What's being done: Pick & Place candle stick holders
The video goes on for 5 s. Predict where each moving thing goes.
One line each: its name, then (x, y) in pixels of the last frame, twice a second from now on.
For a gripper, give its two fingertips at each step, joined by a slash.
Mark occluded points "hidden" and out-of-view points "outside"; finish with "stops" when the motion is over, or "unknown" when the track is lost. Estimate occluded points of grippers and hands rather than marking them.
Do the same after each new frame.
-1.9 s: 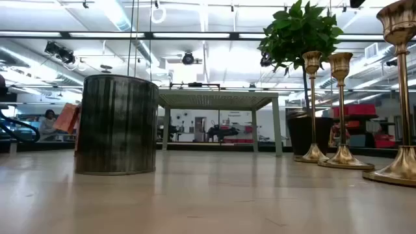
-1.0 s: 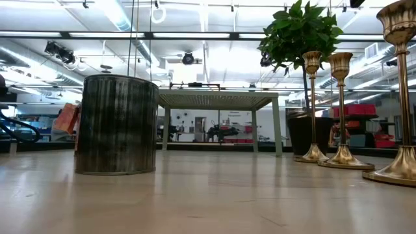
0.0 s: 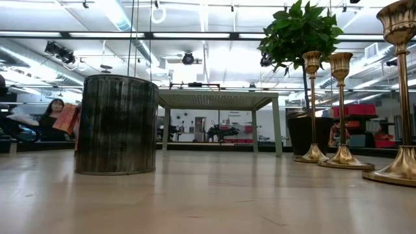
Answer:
robot's left gripper: outside outside outside (112, 56)/(106, 50) (104, 94)/(97, 88) (105, 107)/(98, 106) (111, 99)/(101, 96) (108, 99)/(95, 91) (114, 97)/(101, 89) (111, 99)/(98, 92) (108, 102)/(99, 98)

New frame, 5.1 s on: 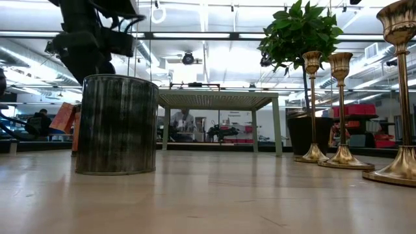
ribbed metal candle holder with orange tag: (96, 129) (96, 129) (96, 129) (96, 129) (97, 129) (97, 129) (101, 114) (107, 89) (114, 64) (150, 25) (186, 51)
robot's left gripper: (108, 106)/(98, 102) (103, 119)/(95, 114) (109, 121)/(102, 118) (104, 122)/(98, 120) (105, 125)/(98, 123) (107, 125)/(99, 123) (102, 125)/(94, 124) (105, 124)/(99, 123) (114, 83)/(107, 73) (147, 26)/(150, 9) (181, 52)/(188, 44)

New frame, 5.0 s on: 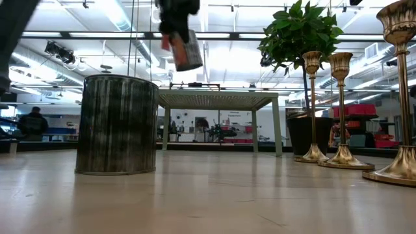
ribbed metal candle holder with orange tag: (186, 51) (190, 79) (205, 76) (209, 75) (191, 80) (178, 83) stops
robot's left gripper: (181, 52)/(188, 44) (186, 80)/(193, 77) (209, 72)/(216, 66) (205, 74)/(212, 70) (188, 80)/(195, 78) (171, 83)/(179, 79) stops

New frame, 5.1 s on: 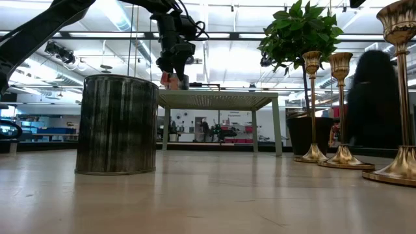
robot's left gripper: (172, 84)/(181, 80) (173, 84)/(181, 80) (173, 75)/(182, 71) (177, 50)/(177, 37) (190, 7)/outside outside (132, 45)/(103, 16) (131, 95)/(101, 78) (137, 95)/(110, 75) (138, 95)/(111, 82) (138, 91)/(113, 79)

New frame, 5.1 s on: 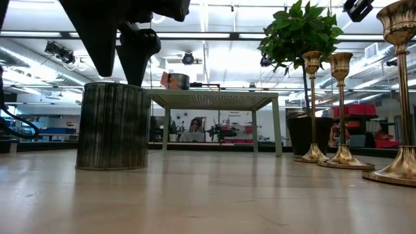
dark ribbed metal candle holder: (114, 127) (115, 126) (119, 126) (122, 128) (122, 128) (122, 127) (120, 128) (119, 128) (116, 127) (116, 127) (107, 127)
robot's left gripper: (135, 91)/(109, 77) (136, 93)/(110, 77) (137, 108)/(109, 104) (145, 95)/(115, 90) (150, 95)/(111, 90) (155, 102)/(109, 104) (151, 108)/(99, 103) (147, 126)/(94, 119) (144, 133)/(96, 128) (148, 134)/(103, 129) (132, 133)/(83, 125)

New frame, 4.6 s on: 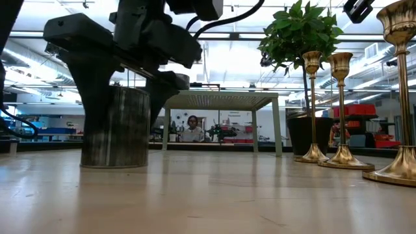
dark ribbed metal candle holder: (116, 127) (105, 127) (101, 125) (98, 124) (103, 107) (114, 80) (125, 53) (164, 27) (180, 32) (191, 41) (205, 45)
robot's left gripper: (143, 134)/(97, 128) (131, 133)/(82, 124) (129, 132)/(80, 124) (125, 133)/(75, 121) (122, 133)/(71, 119) (118, 129)/(72, 117) (138, 79)/(107, 58) (177, 31)/(173, 5) (182, 44)/(189, 23) (181, 57)/(192, 41) (204, 55)/(214, 40)

